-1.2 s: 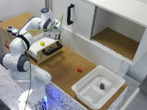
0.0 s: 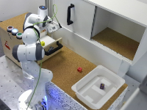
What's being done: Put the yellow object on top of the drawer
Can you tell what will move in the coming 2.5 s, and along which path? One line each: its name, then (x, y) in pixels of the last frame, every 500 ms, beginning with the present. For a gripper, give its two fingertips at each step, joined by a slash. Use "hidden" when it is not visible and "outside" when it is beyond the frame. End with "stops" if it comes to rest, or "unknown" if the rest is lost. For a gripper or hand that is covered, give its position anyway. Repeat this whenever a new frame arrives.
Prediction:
yellow cube: (42, 43) hidden hidden hidden hidden (40, 31)
gripper: (46, 31)/(39, 34) (45, 36)/(39, 39) (47, 38)/(40, 41) (46, 40)/(40, 42) (44, 36)/(42, 37) (39, 23)/(37, 25)

